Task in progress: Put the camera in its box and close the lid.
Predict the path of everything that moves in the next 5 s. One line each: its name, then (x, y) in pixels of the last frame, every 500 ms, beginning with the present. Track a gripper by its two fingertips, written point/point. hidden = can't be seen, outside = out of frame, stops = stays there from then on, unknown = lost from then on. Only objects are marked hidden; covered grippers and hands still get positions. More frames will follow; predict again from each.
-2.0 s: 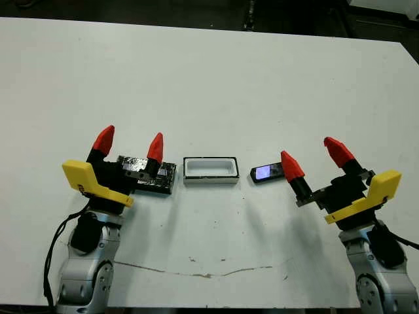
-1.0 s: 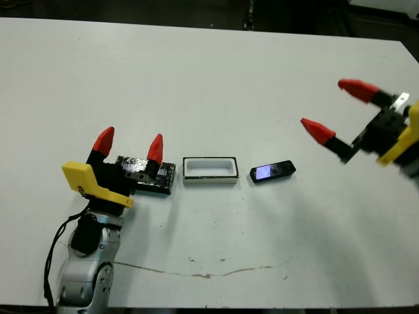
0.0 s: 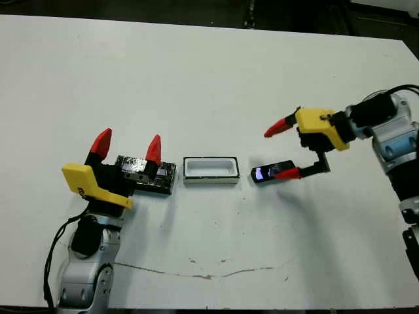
small black camera: (273, 171) (273, 171) (273, 171) (272, 169) (272, 147) (249, 137) (223, 145) (210, 158) (212, 160) (212, 163) (212, 167)
right gripper: (274, 176)/(264, 136) (270, 189)/(257, 150) (265, 185)/(257, 158) (264, 179)/(259, 164) (261, 154)/(261, 139) (237, 141)/(240, 126) (211, 149)/(214, 133) (197, 163)/(199, 147) (200, 166)/(202, 150) (204, 170)/(205, 152) (209, 176)/(210, 150)

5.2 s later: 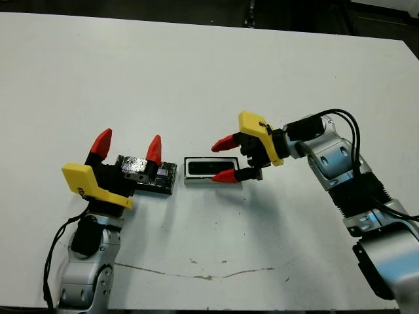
glossy black box lid: (143, 175) (143, 175) (143, 175) (143, 175) (143, 175) (143, 175) (143, 175) (143, 175) (143, 175) (143, 173) (144, 162)
left gripper: (111, 128)/(159, 135) (109, 128)/(158, 135) (104, 117)/(154, 132) (106, 90)/(147, 132) (130, 99)/(134, 153) (149, 123)/(143, 173) (157, 141)/(146, 187) (156, 150)/(146, 193) (155, 151)/(147, 192) (152, 155)/(147, 187) (149, 148)/(149, 174)
right gripper: (211, 179)/(211, 150) (229, 170)/(234, 133) (274, 162)/(296, 144) (294, 175)/(305, 173) (297, 174)/(299, 173) (295, 174)/(298, 173) (294, 175)/(296, 173) stops

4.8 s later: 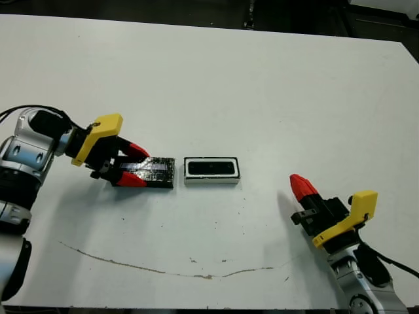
glossy black box lid: (143, 172) (145, 148) (171, 150) (179, 162) (187, 163) (195, 164) (201, 166) (207, 167) (214, 169) stops
left gripper: (150, 158)/(147, 184) (147, 134)/(153, 158) (173, 136)/(177, 161) (181, 149)/(185, 173) (188, 149)/(192, 174) (197, 150)/(200, 175) (203, 152)/(206, 177) (210, 153)/(213, 179) (217, 154)/(220, 180) (220, 155)/(223, 183) (217, 152)/(221, 187)

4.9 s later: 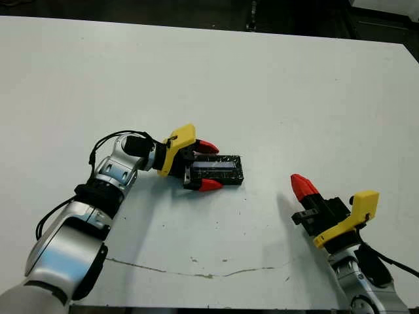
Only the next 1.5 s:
left gripper: (219, 152)/(223, 186) (212, 153)/(216, 191) (171, 137)/(181, 173) (130, 122)/(147, 156)

